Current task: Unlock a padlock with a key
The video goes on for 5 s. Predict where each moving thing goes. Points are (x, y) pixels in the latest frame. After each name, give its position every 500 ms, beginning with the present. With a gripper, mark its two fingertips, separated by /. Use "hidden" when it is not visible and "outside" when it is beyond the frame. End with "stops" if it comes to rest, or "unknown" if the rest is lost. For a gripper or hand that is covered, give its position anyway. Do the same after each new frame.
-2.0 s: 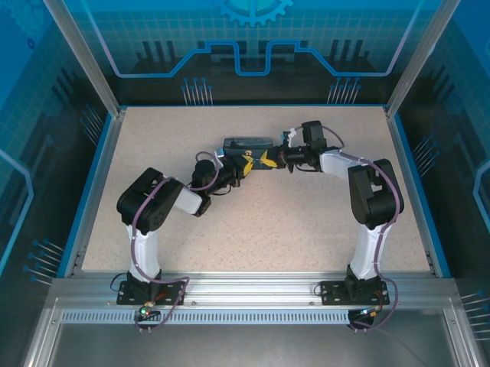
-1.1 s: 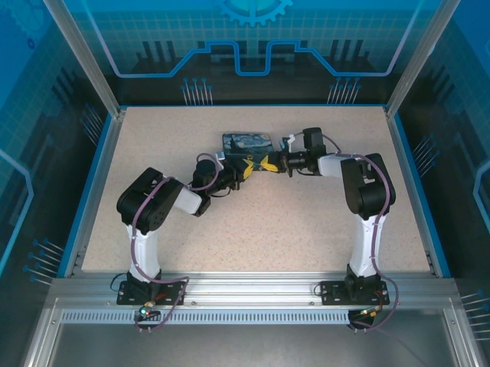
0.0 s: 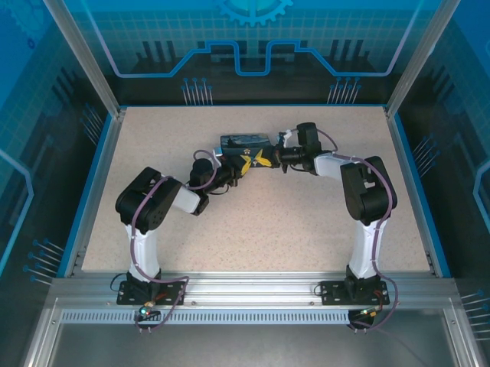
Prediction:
Starry Night tin box: (246, 151) (248, 153) (252, 154) (256, 155) (258, 155) (258, 155) (259, 155) (255, 155) (252, 154) (251, 153) (250, 150)
small blue padlock: (250, 159) (252, 164) (255, 169) (258, 173) (260, 175) (262, 175) (263, 175) (259, 174) stops
small silver key: (256, 159) (258, 167) (262, 171) (266, 176) (268, 178) (270, 179) (272, 179) (267, 178) (261, 177) stops
robot's left gripper: (250, 158)/(250, 157) (253, 161)/(253, 161) (257, 166)/(257, 165) (258, 168)/(258, 168) (259, 171)/(259, 170) (255, 179)/(260, 175) (259, 183)/(265, 182) (256, 173)/(263, 173) (240, 176)/(249, 175) (244, 169)/(253, 168) (249, 166)/(258, 164)
robot's right gripper: (256, 157)/(256, 157) (254, 155)/(257, 163) (262, 164)/(274, 173) (264, 172)/(275, 167) (268, 166)/(279, 161) (278, 144)/(290, 146) (277, 148)/(286, 150) (273, 150)/(281, 153) (271, 151)/(278, 153) stops

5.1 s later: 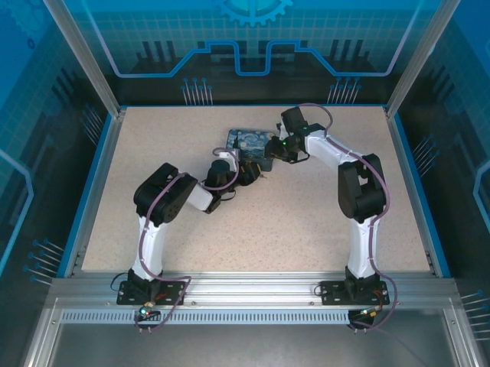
robot's right gripper: (268, 154)/(276, 156) (268, 154)/(275, 156) (267, 152)/(274, 155) (267, 152)/(274, 154) (267, 152)/(274, 154) (267, 152)/(274, 155) (267, 152)/(274, 155) (267, 154)/(275, 157) (263, 173)/(271, 172) (257, 171)/(266, 167) (259, 175)/(266, 171)

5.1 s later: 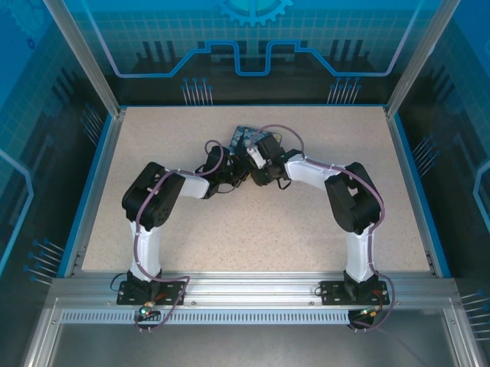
robot's left gripper: (254, 165)/(254, 164) (254, 165)/(254, 164) (253, 163)/(253, 163) (253, 160)/(253, 160) (251, 167)/(254, 162) (236, 149)/(244, 142) (224, 122)/(236, 117) (226, 129)/(239, 125) (227, 131)/(240, 127) (231, 132)/(243, 128) (233, 134)/(244, 131)
robot's right gripper: (258, 176)/(265, 171) (262, 172)/(266, 169) (261, 172)/(262, 171) (255, 169)/(256, 169) (256, 172)/(265, 175) (263, 160)/(273, 164) (253, 169)/(264, 173) (247, 161)/(258, 165) (248, 161)/(254, 163) (251, 161)/(251, 161) (267, 164)/(267, 164)

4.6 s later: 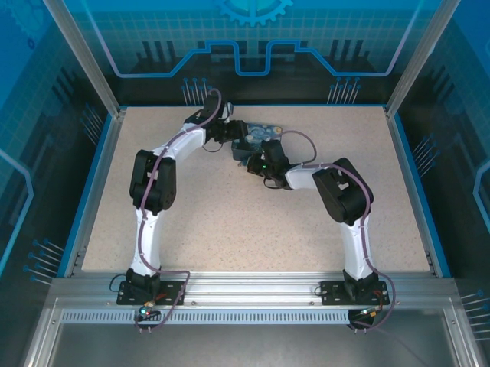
Starry Night tin box: (256, 143) (258, 143) (258, 143) (258, 143) (258, 142) (261, 145) (265, 146) (268, 147) (264, 154) stops
small blue padlock: (246, 162) (249, 163) (249, 164) (249, 164) (246, 162) (247, 163) (250, 164) (256, 168) (260, 179) (261, 179) (264, 177)
small silver key: (240, 165) (245, 167) (245, 167) (245, 168) (241, 164) (242, 166) (245, 167) (251, 170) (256, 180) stops
robot's left gripper: (232, 133)/(244, 130) (232, 134)/(244, 131) (233, 134)/(245, 131) (233, 134)/(245, 131) (233, 133)/(245, 130) (233, 132)/(245, 130) (240, 137)/(251, 135) (238, 148)/(248, 146) (232, 158)/(244, 156) (237, 150)/(249, 150) (238, 150)/(249, 150)
robot's right gripper: (251, 162)/(251, 162) (272, 165)/(272, 165) (253, 155)/(261, 159) (247, 158)/(256, 161) (247, 157)/(251, 159) (249, 158)/(249, 158) (257, 164)/(257, 164) (263, 165)/(263, 165) (267, 178)/(267, 178) (265, 176)/(265, 176) (272, 175)/(272, 175)

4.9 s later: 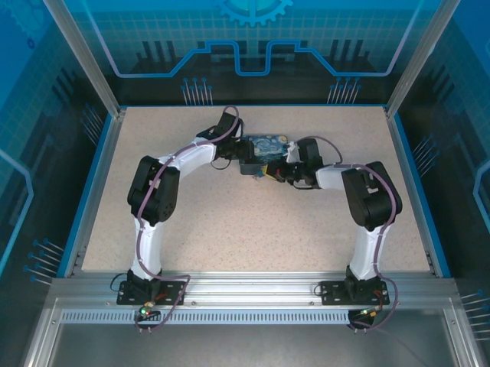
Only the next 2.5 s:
small blue padlock: (260, 174) (275, 186) stops
small silver key: (255, 177) (269, 190) stops
robot's left gripper: (237, 150)/(249, 150) (237, 150)/(250, 150) (222, 148)/(246, 146) (178, 154)/(206, 154) (150, 178)/(178, 175) (154, 170)/(181, 168)
robot's right gripper: (265, 171)/(265, 171) (285, 187)/(285, 188) (298, 163)/(318, 176) (326, 158)/(353, 164) (324, 178)/(350, 178) (321, 172)/(347, 171)

